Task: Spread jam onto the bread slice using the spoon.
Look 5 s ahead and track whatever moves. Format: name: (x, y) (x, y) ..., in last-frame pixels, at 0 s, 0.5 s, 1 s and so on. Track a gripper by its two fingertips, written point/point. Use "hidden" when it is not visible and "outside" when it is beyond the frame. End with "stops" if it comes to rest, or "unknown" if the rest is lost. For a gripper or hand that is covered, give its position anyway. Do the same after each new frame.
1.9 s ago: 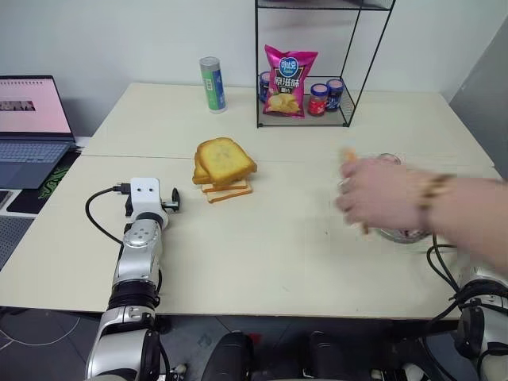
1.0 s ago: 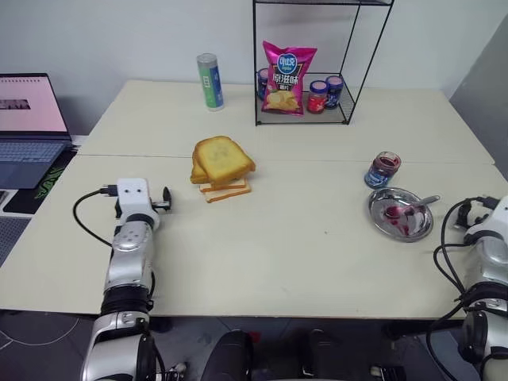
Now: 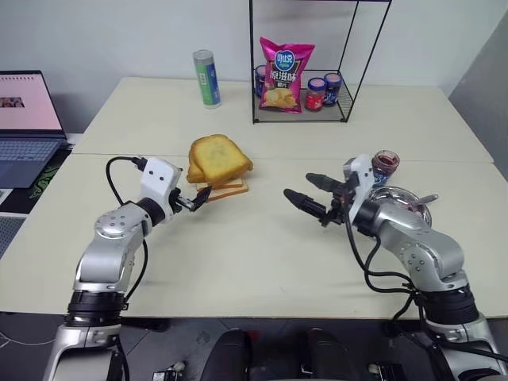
toasted bread slice: (223, 159) (223, 159) (223, 158) (222, 156) (227, 156) (225, 157) (226, 157) (227, 157) (228, 157) (230, 156) (287, 178)
left gripper: (211, 186)/(179, 169) (226, 182)/(193, 168) (224, 177)/(203, 169) (217, 173)/(212, 172) (255, 167)/(250, 167) (242, 168)/(237, 167) (215, 172)/(209, 182) (226, 168)/(218, 178) (230, 166)/(223, 174) (230, 167)/(226, 171) (275, 195)/(272, 198)
right gripper: (283, 191)/(306, 175) (273, 193)/(296, 178) (273, 191)/(297, 177) (276, 189)/(300, 175) (292, 182)/(316, 167) (306, 175)/(329, 162) (301, 179)/(323, 166) (296, 190)/(317, 174) (294, 195)/(315, 178) (294, 194)/(315, 178) (309, 184)/(330, 168)

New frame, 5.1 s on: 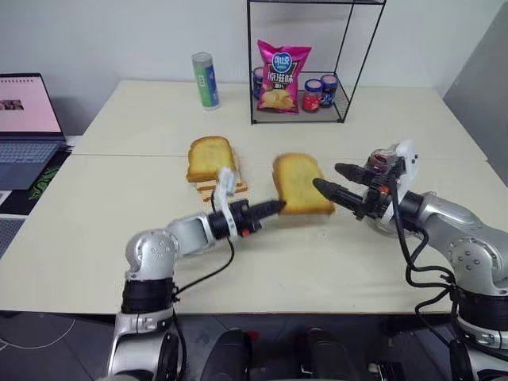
toasted bread slice: (301, 184) (298, 211) stops
metal spoon: (410, 207) (410, 207) (410, 207) (410, 207) (408, 205) (404, 202) (402, 201) (403, 201) (407, 195) (405, 150) (402, 137)
left gripper: (286, 202)/(283, 206) (280, 225)/(278, 228) (267, 231)/(254, 223) (268, 236)/(248, 211) (303, 226)/(288, 190) (317, 225)/(305, 187) (314, 225)/(299, 187) (312, 223)/(297, 187) (309, 218)/(293, 182) (315, 195)/(294, 163) (316, 191)/(294, 161)
right gripper: (313, 181)/(334, 166) (314, 188)/(335, 174) (336, 186)/(359, 177) (371, 176)/(398, 178) (422, 185)/(424, 193) (421, 185)/(422, 195) (414, 174)/(418, 194) (419, 182)/(420, 193) (425, 174)/(425, 183) (425, 120)/(424, 130) (418, 105)/(417, 117)

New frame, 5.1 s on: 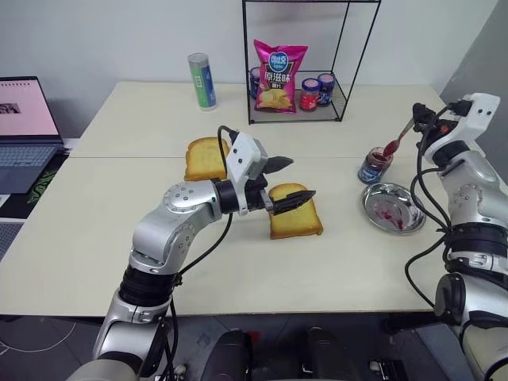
metal spoon: (401, 136) (396, 141) (391, 144) (391, 147) (392, 148) (394, 146) (401, 144) (408, 141) (416, 138) (418, 145) (403, 161)
left gripper: (316, 191)/(294, 161) (314, 190)/(291, 160) (313, 189)/(290, 159) (312, 188)/(289, 158) (311, 187)/(288, 157) (310, 187)/(287, 156) (310, 188)/(287, 157) (309, 187)/(287, 156) (311, 181)/(288, 150) (315, 176)/(291, 147) (314, 184)/(291, 155)
right gripper: (416, 104)/(416, 117) (402, 117)/(403, 126) (402, 117)/(402, 128) (406, 122)/(406, 132) (411, 128)/(410, 137) (419, 125)/(416, 134) (429, 121)/(425, 132) (438, 122)/(434, 131) (448, 116)/(444, 126) (452, 119)/(449, 129) (433, 135)/(431, 145)

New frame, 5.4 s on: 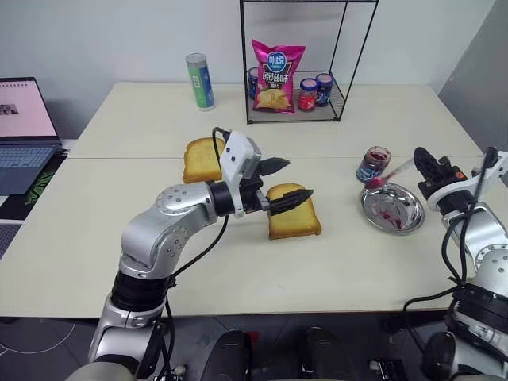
metal spoon: (391, 174) (350, 176) (313, 184) (291, 192) (310, 177) (299, 198) (312, 187) (299, 177) (303, 201) (305, 207) (316, 198)
left gripper: (314, 190)/(291, 162) (289, 203)/(266, 175) (266, 221)/(245, 192) (262, 223)/(240, 194) (263, 221)/(242, 192) (263, 220)/(241, 191) (264, 219)/(242, 190) (264, 217)/(243, 187) (264, 217)/(242, 188) (265, 216)/(244, 187) (274, 217)/(255, 186)
right gripper: (418, 148)/(417, 158) (368, 150)/(369, 159) (322, 156)/(324, 164) (289, 164)/(292, 172) (310, 148)/(314, 157) (310, 173)/(312, 182) (325, 161)/(328, 171) (314, 152)/(315, 161) (316, 175)/(317, 185) (317, 181)/(319, 191) (331, 172)/(332, 183)

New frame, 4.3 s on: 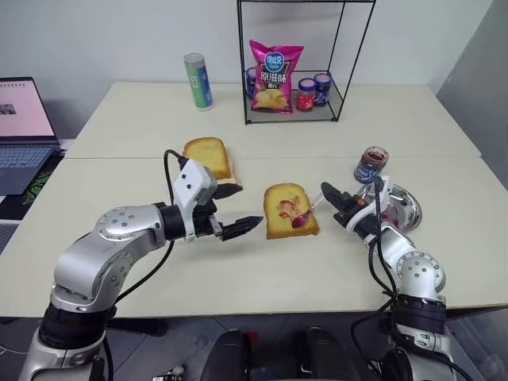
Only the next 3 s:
metal spoon: (310, 210) (296, 203) (346, 190) (396, 177) (407, 191) (403, 197) (401, 199)
left gripper: (264, 217)/(243, 187) (265, 216)/(245, 187) (288, 218)/(271, 184) (310, 221)/(298, 182) (318, 219)/(306, 180) (318, 219)/(305, 180) (305, 211)/(290, 174)
right gripper: (322, 183)/(325, 193) (308, 178)/(310, 188) (366, 164)/(366, 175) (423, 151)/(421, 161) (441, 161)/(440, 175) (448, 163)/(445, 181) (465, 155)/(462, 173)

